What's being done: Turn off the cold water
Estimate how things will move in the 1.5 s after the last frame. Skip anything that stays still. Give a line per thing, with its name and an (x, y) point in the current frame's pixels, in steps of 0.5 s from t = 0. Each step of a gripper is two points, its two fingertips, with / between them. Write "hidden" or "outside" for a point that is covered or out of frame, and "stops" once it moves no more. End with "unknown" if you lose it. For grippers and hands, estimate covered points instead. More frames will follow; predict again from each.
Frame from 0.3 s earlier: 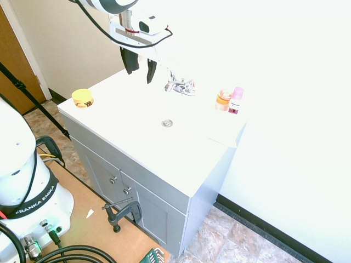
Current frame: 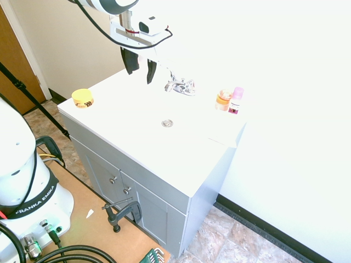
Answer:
gripper: (154, 77)/(138, 68) (182, 72)/(167, 64) (192, 80)/(179, 73) (201, 88)/(187, 81)

